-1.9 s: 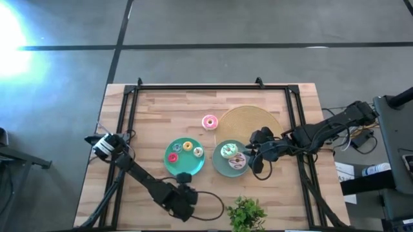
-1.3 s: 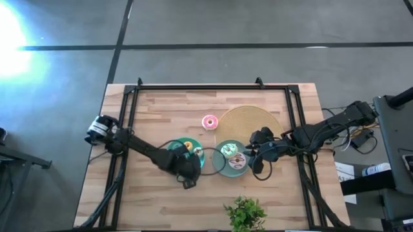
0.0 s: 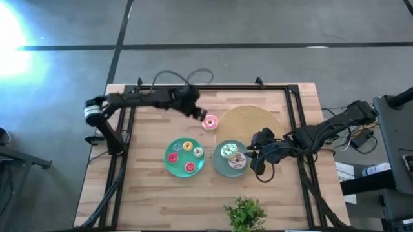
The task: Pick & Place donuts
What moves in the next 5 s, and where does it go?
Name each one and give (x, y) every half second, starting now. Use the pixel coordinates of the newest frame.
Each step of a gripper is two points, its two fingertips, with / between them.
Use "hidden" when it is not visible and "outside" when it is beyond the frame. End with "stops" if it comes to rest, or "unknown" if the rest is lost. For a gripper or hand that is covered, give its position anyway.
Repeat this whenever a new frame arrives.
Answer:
large pink donut: (210, 122) (210, 122) (211, 122) (212, 122) (222, 140) (231, 157) (231, 162) (229, 164) (230, 159) (227, 160) (226, 161)
robot's left gripper: (199, 114)/(202, 116) (203, 113)/(207, 116) (206, 119)/(210, 121) (209, 120)/(210, 121) (221, 130)/(221, 130) (230, 153)/(230, 153) (230, 158)/(230, 158) (228, 157)/(229, 159) (226, 153)/(228, 158) stops
robot's right gripper: (245, 154)/(247, 149) (245, 147)/(247, 143) (245, 146)/(248, 143) (247, 145)/(249, 142) (252, 138)/(255, 135) (254, 139)/(257, 136) stops

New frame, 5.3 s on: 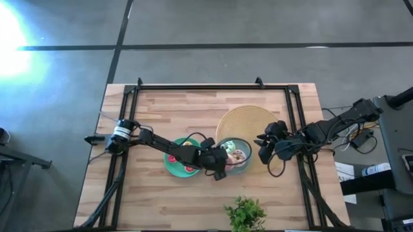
robot's left gripper: (224, 154)/(226, 159) (224, 154)/(225, 160) (224, 150)/(226, 156) (224, 150)/(226, 158) (223, 149)/(225, 158) (219, 157)/(220, 166) (207, 156)/(209, 162) (208, 145)/(204, 151) (199, 139)/(197, 145) (183, 139)/(183, 144) (171, 145)/(172, 150)
robot's right gripper: (255, 141)/(257, 138) (255, 141)/(257, 138) (250, 154)/(253, 149) (243, 160)/(245, 155) (243, 160)/(245, 155) (249, 156)/(250, 151) (267, 141)/(269, 138) (272, 147)/(270, 142) (265, 153)/(263, 149) (262, 156)/(261, 151) (262, 156)/(261, 152)

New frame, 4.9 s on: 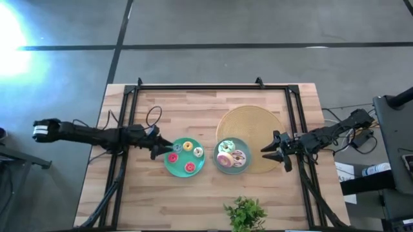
robot's left gripper: (173, 144)/(174, 149) (167, 142)/(165, 148) (163, 135)/(162, 144) stops

